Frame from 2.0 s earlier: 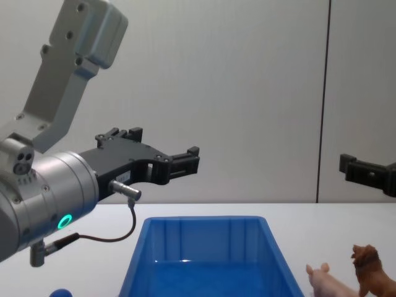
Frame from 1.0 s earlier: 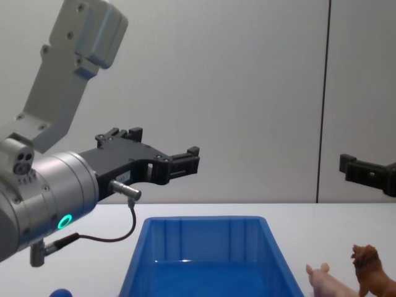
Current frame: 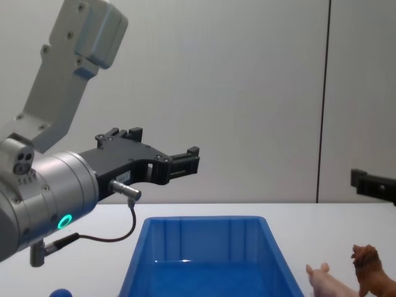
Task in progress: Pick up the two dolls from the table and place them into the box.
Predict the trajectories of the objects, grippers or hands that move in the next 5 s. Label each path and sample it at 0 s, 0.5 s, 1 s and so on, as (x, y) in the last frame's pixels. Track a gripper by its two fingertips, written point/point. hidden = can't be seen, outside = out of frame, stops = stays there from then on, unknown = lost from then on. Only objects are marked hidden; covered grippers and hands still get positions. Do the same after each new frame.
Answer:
brown toy lion: (380, 282) (380, 282) (380, 282) (380, 281) (381, 281) (374, 265) (347, 207) (295, 176) (231, 247) (201, 268) (199, 271)
robot's right gripper: (352, 179)/outside (369, 219)/outside (382, 249)/outside (374, 275)/outside (377, 295)/outside (380, 291)/(394, 286) (360, 219)/(374, 214) (295, 187)/(309, 183) (229, 195)/(245, 191) (207, 201)/(243, 194) (238, 202)/(285, 190)

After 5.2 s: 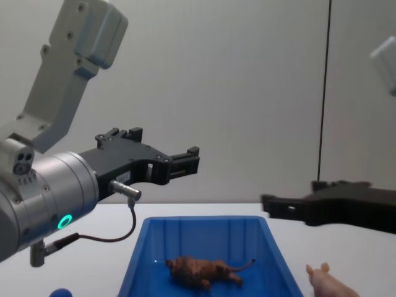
pink toy pig: (332, 290) (332, 290) (332, 290) (332, 290) (331, 290) (327, 277) (310, 227) (258, 240) (197, 287) (175, 296) (175, 296)
robot's right gripper: (262, 205)/(310, 191) (311, 236)/(362, 220) (330, 279)/(382, 261) outside/(378, 281) outside/(351, 291) outside (301, 235)/(319, 232) (249, 178)/(267, 175) (215, 186)/(255, 181) (249, 186)/(300, 179) (313, 182)/(367, 176)

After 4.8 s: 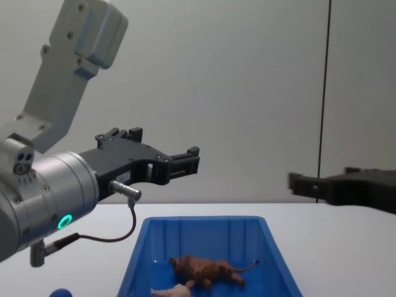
blue rounded toy: (61, 296) (61, 296) (61, 296) (61, 296) (61, 296) (61, 296) hidden (62, 293) (87, 255) (140, 240) (192, 262)
robot's left gripper: (139, 137)/(191, 156) (136, 139)/(188, 158) (102, 155)/(156, 171) (63, 191)/(119, 203) (41, 233)/(98, 244) (36, 267)/(91, 277) (45, 293)/outside (53, 296)/outside (80, 244)/(89, 246) (135, 189)/(142, 191) (182, 163)/(213, 173)
robot's right gripper: (291, 183)/(343, 177) (330, 180)/(386, 175) (342, 180)/outside (345, 179)/outside stops

